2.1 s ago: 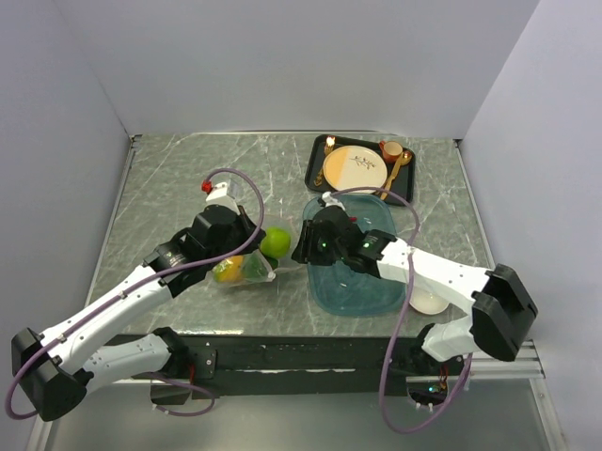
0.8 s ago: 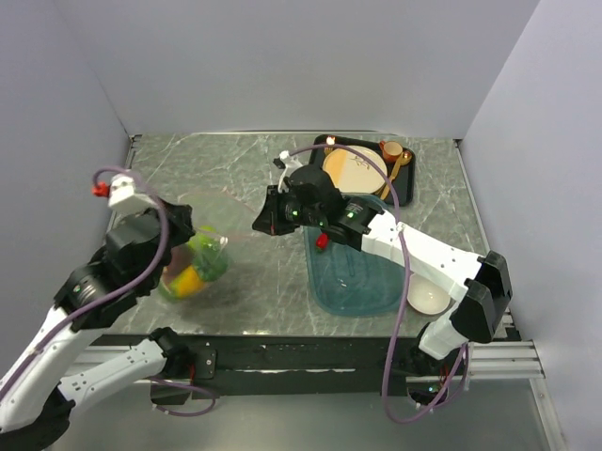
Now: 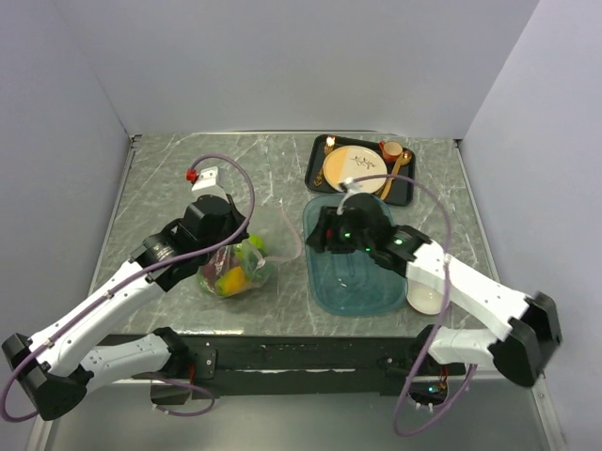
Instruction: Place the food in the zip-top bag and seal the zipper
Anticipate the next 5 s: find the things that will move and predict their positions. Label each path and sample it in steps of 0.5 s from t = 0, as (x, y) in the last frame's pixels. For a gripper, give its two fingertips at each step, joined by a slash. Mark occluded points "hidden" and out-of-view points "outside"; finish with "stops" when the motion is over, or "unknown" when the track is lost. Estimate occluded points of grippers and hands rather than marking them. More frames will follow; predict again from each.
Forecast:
red chili pepper: (336, 227) (336, 227) (336, 227) (337, 228) (342, 231) (333, 218) (302, 259) (283, 270) (276, 256) stops
green apple: (250, 246) (253, 249) (256, 251) (256, 251) (258, 252) (259, 253) (256, 251) (257, 253) (255, 253) (253, 256) (253, 258)
robot's left gripper: (247, 221)/(247, 221) (262, 226)/(262, 226) (262, 226)/(262, 226) (262, 226)/(262, 226) (262, 229)/(262, 229) (262, 228)/(262, 228) (260, 228)/(260, 228) (260, 233)/(260, 233) (258, 233)/(258, 233) (261, 240)/(261, 240) (263, 242)/(263, 242)
robot's right gripper: (307, 241)/(324, 242) (331, 237)/(347, 241) (324, 235)/(338, 238) (321, 238)/(335, 241) (329, 244)/(338, 246) (328, 234)/(336, 233) (304, 285)/(309, 280) (286, 290)/(291, 286) (281, 269)/(287, 267) (271, 256)/(278, 256) (270, 251)/(282, 252)

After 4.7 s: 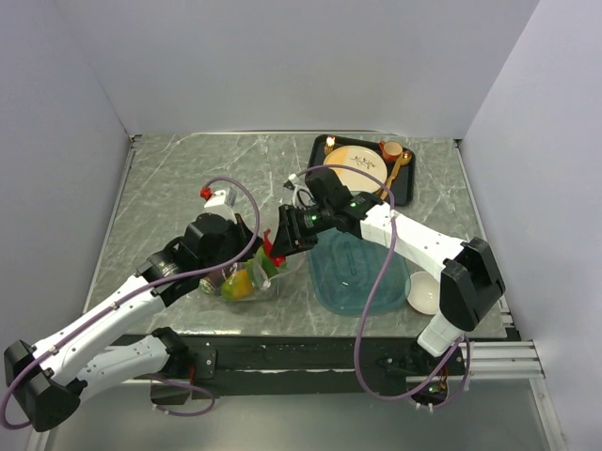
clear zip-top bag: (248, 262) (249, 262) (248, 258) (248, 257) (249, 258) (228, 254) (202, 248) (226, 270) (245, 272) (256, 267) (263, 264)
red chili pepper: (272, 250) (276, 256) (272, 251) (272, 251) (273, 251) (247, 248) (215, 244) (249, 260) (262, 259) (266, 253) (273, 250)
green apple: (252, 257) (253, 258) (249, 253) (249, 253) (249, 253) (227, 251) (200, 249) (231, 263) (246, 263) (253, 259) (261, 256)
orange-green mango: (237, 285) (235, 285) (232, 283) (232, 283) (234, 282) (216, 286) (194, 290) (223, 295) (240, 294) (250, 291) (258, 289)
green bell pepper: (263, 270) (262, 272) (257, 270) (257, 270) (258, 270) (236, 272) (211, 275) (248, 286) (268, 286) (275, 280) (281, 276)
dark purple fruit: (217, 273) (217, 273) (215, 271) (214, 271) (215, 271) (198, 271) (177, 272) (204, 282) (220, 282) (229, 280) (236, 280)
long light green vegetable: (209, 281) (209, 281) (207, 279) (207, 279) (208, 279) (193, 284) (176, 290) (190, 293) (203, 292) (213, 290) (221, 289)
robot's left gripper: (262, 241)/(262, 241) (262, 241)/(262, 241) (259, 233)/(259, 233) (259, 232)/(259, 232) (260, 232)/(260, 232) (233, 206)/(233, 206) (184, 208)/(187, 207) (248, 252)/(248, 252) (281, 242)/(284, 242) (297, 250)/(310, 250) (278, 243)/(298, 242)
robot's right gripper: (271, 255)/(279, 255) (274, 247)/(289, 248) (307, 248)/(323, 249) (302, 250)/(317, 253) (301, 254)/(302, 254) (271, 210)/(271, 210) (231, 220)/(231, 220) (269, 257)/(269, 257) (295, 246)/(295, 246) (301, 246)/(302, 246) (312, 236)/(313, 236)

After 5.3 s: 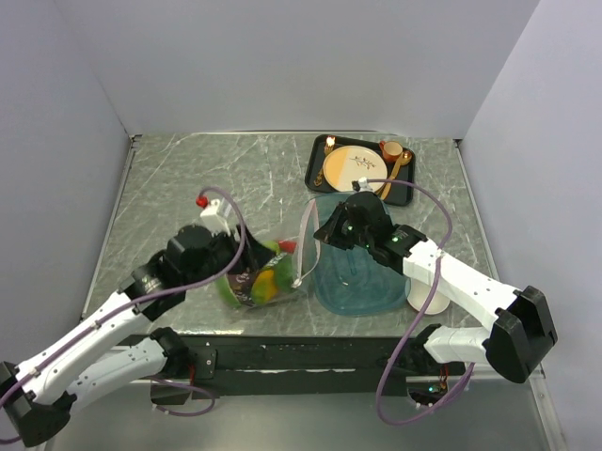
robot's left gripper: (259, 253)/(275, 253) (258, 279)/(272, 281) (264, 268)/(284, 272) (282, 294)/(302, 302) (271, 293)/(293, 297) (269, 293)/(290, 297) (269, 295)/(290, 298) (266, 294)/(287, 297) stops
robot's right gripper: (316, 234)/(317, 234) (313, 233)/(313, 233) (316, 230)/(317, 231) (326, 234)/(340, 241) (315, 251)/(340, 260) (308, 242)/(332, 251) (307, 242)/(332, 252) (300, 241)/(326, 249) (303, 238)/(322, 244) (298, 236)/(323, 244) (310, 241)/(313, 242)

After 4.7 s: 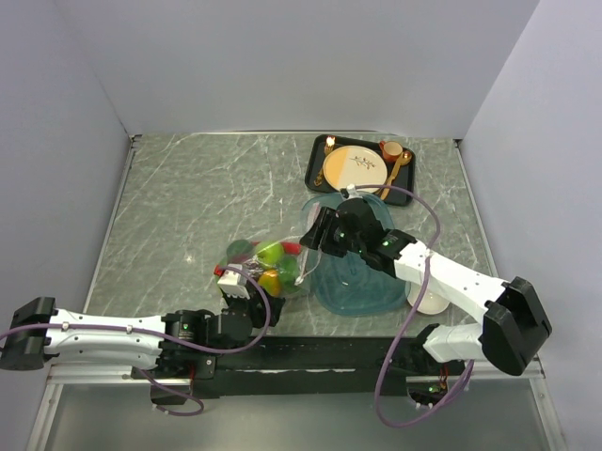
green apple: (269, 253) (270, 253) (272, 254) (274, 256) (270, 256) (270, 247) (269, 241) stops
orange-green mango: (267, 284) (268, 284) (269, 285) (275, 286) (272, 288) (267, 279) (261, 272) stops
dark purple fruit: (245, 269) (246, 269) (247, 270) (252, 272) (249, 272) (246, 258) (244, 251) stops
dark green avocado: (240, 252) (241, 251) (242, 251) (246, 256) (243, 255) (243, 243) (245, 235) stops
long light green vegetable: (225, 278) (225, 277) (227, 276) (231, 280) (233, 277) (229, 263) hidden (226, 257) stops
robot's left gripper: (262, 296)/(283, 298) (253, 294)/(274, 294) (252, 294)/(275, 297) (272, 286)/(298, 295) (246, 290)/(269, 290) (232, 277)/(254, 270) (228, 255)/(250, 248) (250, 263)/(266, 256) (278, 285)/(293, 276) (290, 279)/(303, 270) (296, 282)/(306, 271)
robot's right gripper: (302, 240)/(316, 245) (317, 242)/(317, 242) (313, 251)/(313, 251) (313, 251)/(313, 251) (313, 250)/(313, 250) (310, 252)/(310, 252) (306, 246)/(306, 246) (307, 243)/(307, 243) stops

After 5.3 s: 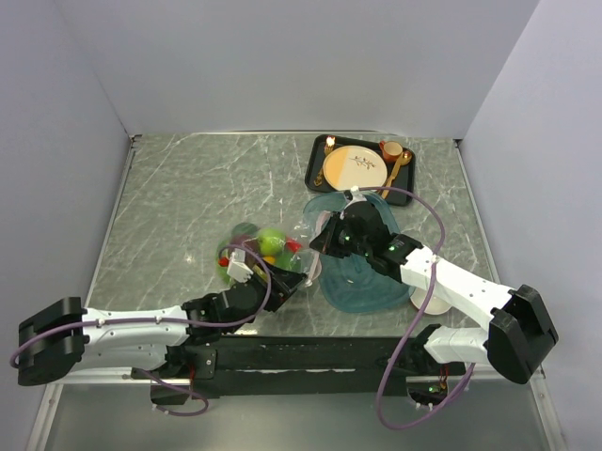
robot's left gripper: (296, 287)/(305, 275) (300, 282)/(305, 275) (299, 285)/(305, 274) (303, 286)/(309, 275) (301, 277)/(301, 277) (299, 278)/(299, 278) (305, 278)/(305, 278) (307, 279)/(307, 279) (309, 280)/(310, 279) (306, 285)/(312, 277) (310, 294)/(315, 285)
robot's right gripper: (311, 244)/(311, 244) (312, 248)/(312, 248) (313, 248)/(313, 248) (312, 248)/(312, 248) (312, 248)/(312, 248) (306, 249)/(323, 253) (317, 279)/(330, 285) (308, 284)/(316, 289) (312, 284)/(313, 285) (318, 282)/(319, 282) (320, 279)/(321, 280)

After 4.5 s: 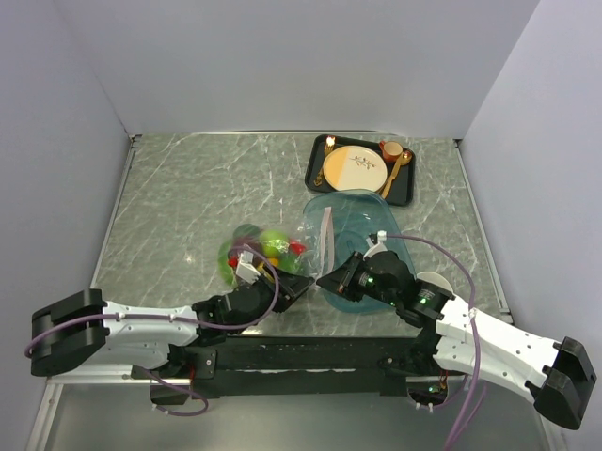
green bell pepper: (291, 267) (292, 267) (292, 268) (293, 268) (293, 268) (294, 268) (294, 269) (294, 268) (294, 268) (292, 259) (289, 252)
robot's left gripper: (306, 287)/(313, 279) (311, 293)/(315, 284) (310, 287)/(312, 282) (312, 287)/(314, 281) (313, 285)/(313, 284) (310, 290)/(313, 281) (316, 296)/(328, 290) (289, 298)/(309, 292) (299, 300)/(310, 292) (288, 285)/(296, 274) (278, 280)/(287, 270)

